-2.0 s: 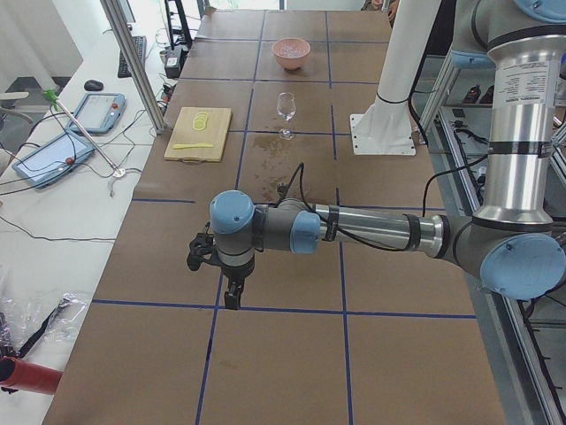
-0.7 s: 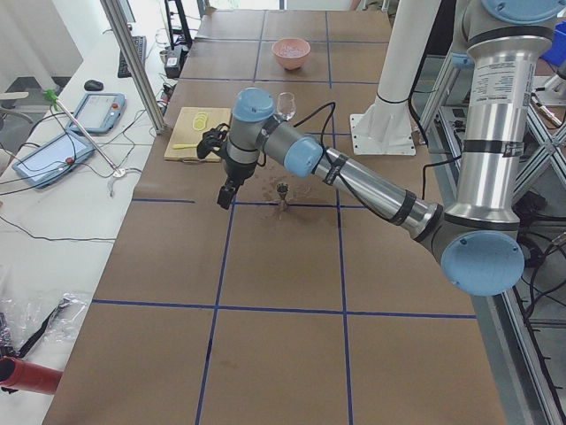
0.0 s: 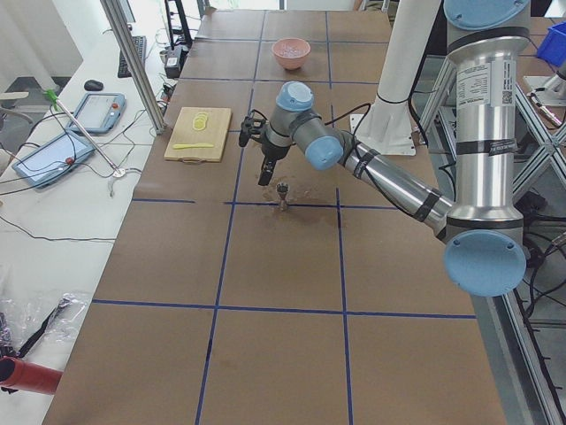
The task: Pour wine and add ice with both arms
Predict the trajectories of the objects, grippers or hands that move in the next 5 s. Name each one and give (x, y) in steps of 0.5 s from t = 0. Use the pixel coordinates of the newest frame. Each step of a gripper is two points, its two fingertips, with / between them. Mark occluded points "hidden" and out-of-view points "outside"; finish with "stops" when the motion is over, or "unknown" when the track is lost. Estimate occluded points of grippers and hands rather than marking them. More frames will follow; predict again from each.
robot's left gripper: (262, 184)/(268, 162) (284, 182)/(287, 160) (300, 186)/(299, 164) (314, 190)/(311, 170) (312, 196)/(309, 178) (302, 201)/(299, 183) (296, 205)/(293, 188) (286, 206)/(283, 188) (280, 208)/(278, 192) (278, 207)/(276, 195) (277, 205)/(276, 197)

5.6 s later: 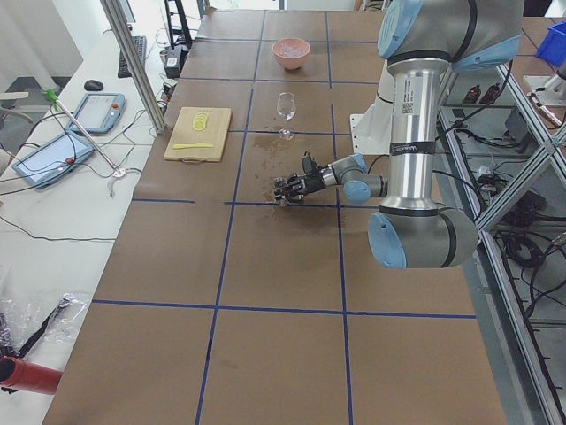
small metal jigger: (280, 192) (276, 177) (271, 161) (267, 145) (268, 126) (269, 107) (271, 94) (276, 97) (279, 98) (282, 99) (284, 99)
robot's left gripper: (276, 199)/(275, 195) (271, 186)/(270, 182) (262, 168)/(262, 164) (260, 150)/(261, 146) (259, 121)/(260, 118) (262, 103)/(263, 100) (264, 100)/(266, 98) (269, 103)/(271, 101) (277, 103)/(279, 102) stops
robot's right gripper: (274, 3)/outside (274, 3)/outside (274, 3)/outside (274, 2)/outside (273, 2)/outside (272, 3)/outside (271, 8)/(272, 3) (273, 17)/(275, 11) (274, 21)/(276, 15) stops

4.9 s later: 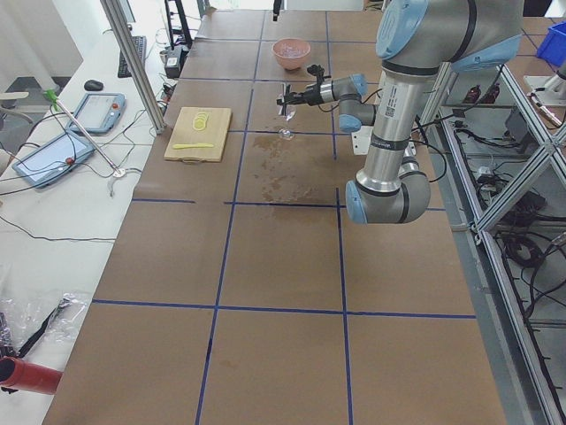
small metal jigger: (285, 99) (282, 98) (279, 96) (277, 95) (275, 93) (275, 92) (277, 91) (279, 90) (278, 89) (275, 88) (273, 88)
robot's left gripper: (278, 103)/(280, 104) (276, 100)/(278, 102) (272, 98)/(274, 100) (269, 96)/(271, 99) (267, 93)/(269, 97) (268, 92)/(269, 96) (270, 94)/(272, 99) (272, 91)/(273, 95) (271, 81)/(272, 85) (268, 84)/(270, 87) (266, 90)/(268, 92)
robot's right gripper: (275, 24)/(277, 18) (275, 24)/(277, 19) (276, 25)/(277, 19) (276, 26)/(278, 21) (279, 30)/(280, 24) (281, 32)/(282, 26) (282, 32)/(283, 26) (282, 34)/(283, 27) (283, 39)/(284, 31) (287, 46)/(286, 38) (289, 51)/(287, 43)

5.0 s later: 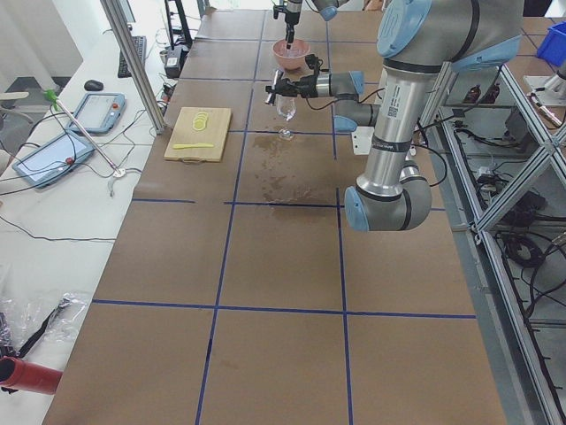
small metal jigger: (273, 88) (273, 89) (273, 90) (273, 91) (273, 92) (272, 98) (270, 112) (268, 126) (270, 142) (272, 158) (272, 165)
robot's left gripper: (266, 90)/(268, 92) (266, 91)/(268, 93) (266, 93)/(268, 94) (266, 94)/(268, 96) (266, 94)/(268, 96) (266, 94)/(268, 96) (261, 103)/(264, 104) (262, 132)/(264, 131) (265, 154)/(267, 151) (266, 164)/(267, 161) (266, 170)/(267, 166)
robot's right gripper: (289, 51)/(287, 43) (290, 54)/(289, 47) (292, 56)/(291, 50) (292, 56)/(291, 51) (292, 54)/(291, 52) (290, 43)/(289, 42) (284, 31)/(283, 29) (275, 25)/(275, 24) (268, 25)/(268, 24) (270, 41)/(270, 40) (274, 56)/(274, 55)

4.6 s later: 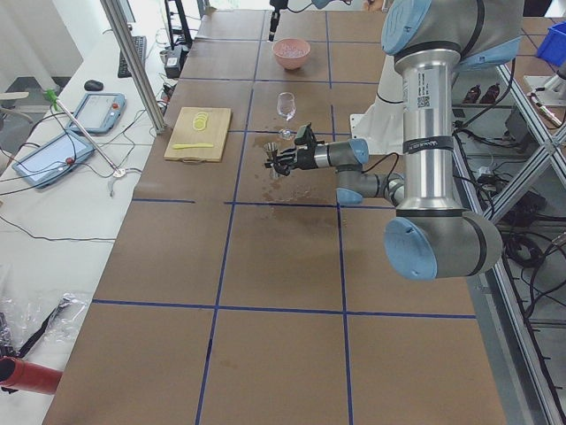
small metal jigger: (272, 160) (272, 166) (276, 177) (282, 189) (285, 194) (286, 195) (287, 196) stops
robot's left gripper: (266, 165)/(267, 162) (266, 171)/(267, 167) (266, 191)/(266, 187) (275, 198)/(275, 193) (280, 200)/(280, 195) (280, 199)/(281, 195) (280, 200)/(281, 195) (280, 202)/(281, 197) (281, 205)/(282, 195) (283, 207)/(285, 189) (286, 210)/(290, 192)
robot's right gripper: (270, 43)/(270, 42) (274, 57)/(274, 56) (275, 63)/(275, 62) (276, 65)/(276, 64) (276, 67)/(276, 66) (277, 68)/(277, 67) (278, 69)/(278, 68) (280, 70)/(280, 70) (283, 74)/(283, 73) (284, 78)/(283, 77) (284, 79)/(284, 78)

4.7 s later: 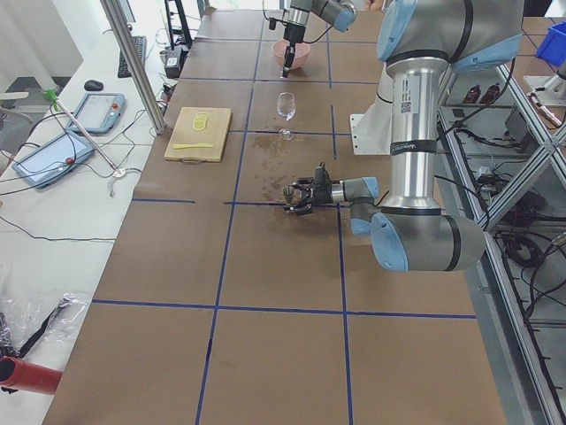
robot's left gripper: (284, 207)/(286, 189) (289, 213)/(293, 194) (296, 215)/(301, 196) (306, 208)/(311, 189) (314, 200)/(320, 181) (319, 191)/(325, 173) (321, 186)/(327, 168) (321, 185)/(326, 167) (318, 179)/(324, 161) (301, 177)/(312, 161) (269, 191)/(285, 175)
robot's right gripper: (284, 79)/(283, 78) (284, 80)/(284, 79) (286, 82)/(285, 81) (286, 86)/(285, 85) (284, 91)/(284, 89) (283, 95)/(283, 94) (286, 98)/(286, 97) (285, 98)/(285, 95) (284, 87)/(283, 81) (277, 65)/(278, 58) (266, 50)/(266, 41)

